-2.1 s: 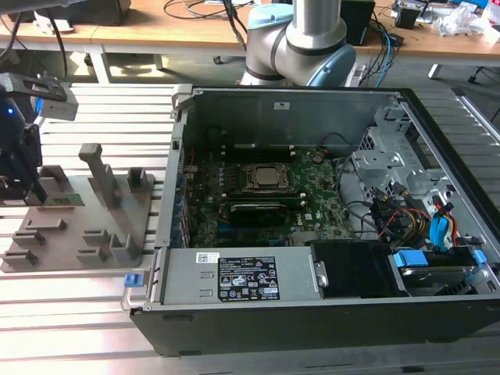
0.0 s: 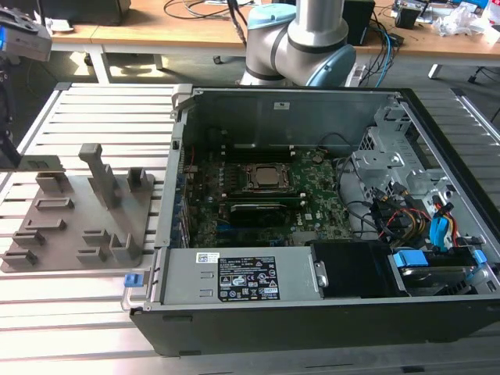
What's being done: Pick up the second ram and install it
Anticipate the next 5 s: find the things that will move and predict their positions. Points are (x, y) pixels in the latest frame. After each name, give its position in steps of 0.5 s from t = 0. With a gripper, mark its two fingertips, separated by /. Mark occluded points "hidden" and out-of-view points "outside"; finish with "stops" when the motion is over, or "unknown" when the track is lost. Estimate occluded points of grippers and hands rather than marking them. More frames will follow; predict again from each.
green RAM stick: (16, 163) (9, 156) (4, 148) (0, 141) (0, 133) (0, 128) (0, 113) (0, 96) (0, 80) (0, 64) (0, 61)

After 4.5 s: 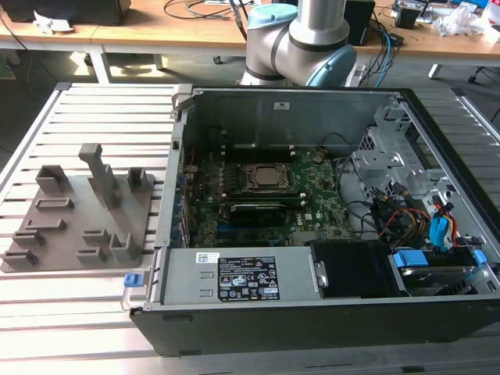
green RAM stick: (0, 64) (0, 61) (0, 61) (0, 61) (20, 63) (47, 63) (79, 63) (107, 64) (136, 66) (165, 70) (198, 75)
gripper: outside outside outside outside outside (29, 71)/(27, 74) (66, 71)/(65, 73) (90, 73)/(89, 75) (123, 75)/(123, 77) (156, 79)/(155, 81) (185, 84)/(185, 86)

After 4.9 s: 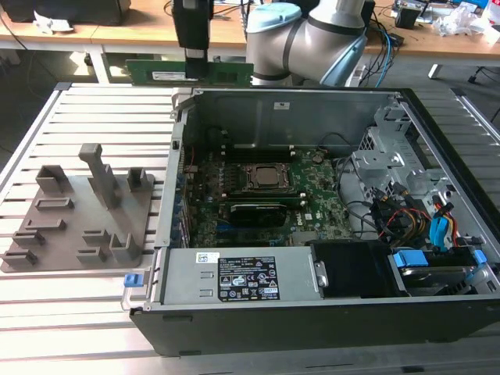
green RAM stick: (190, 73) (231, 80) (265, 86) (290, 91) (306, 96) (308, 99) (310, 102) (312, 106) (312, 107) (310, 106) (306, 111)
gripper: (182, 83)/(181, 85) (217, 89)/(217, 91) (255, 95)/(256, 96) (283, 100)/(284, 102) (310, 107)/(310, 109) (317, 116)/(318, 117) (311, 116)/(311, 118) (303, 114)/(304, 116) (302, 111)/(303, 113) (301, 112)/(302, 114) (297, 117)/(297, 119)

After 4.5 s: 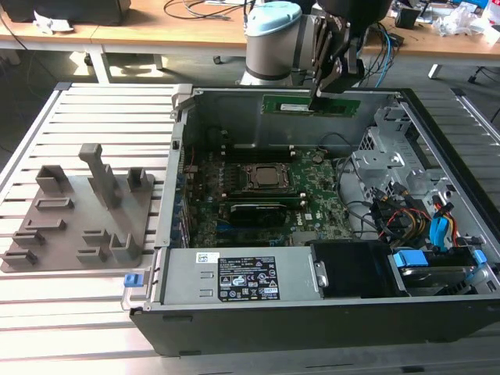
green RAM stick: (310, 106) (306, 111) (305, 117) (303, 124) (299, 132) (295, 139) (291, 147) (287, 153) (283, 156) stops
gripper: (301, 112)/(302, 114) (297, 117)/(297, 119) (295, 122)/(296, 124) (293, 132)/(294, 134) (292, 139)/(292, 141) (290, 147)/(291, 149) (288, 155)/(288, 157) (277, 159)/(277, 161) (273, 165)/(273, 167) stops

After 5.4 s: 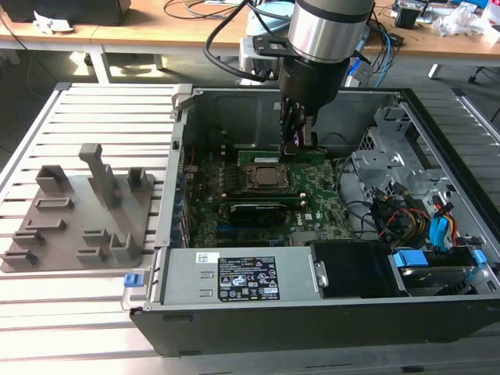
green RAM stick: (281, 158) (281, 158) (280, 163) (278, 170) (277, 173) (276, 177) (276, 181) (274, 184) (272, 186) (270, 188) (268, 190)
gripper: (272, 165)/(272, 167) (272, 165)/(272, 167) (271, 170)/(271, 172) (270, 176)/(270, 178) (270, 179)/(270, 181) (269, 183)/(269, 185) (268, 187)/(269, 189) (267, 191)/(267, 193) (260, 191)/(261, 192) (259, 193)/(259, 195) (258, 195)/(258, 197)

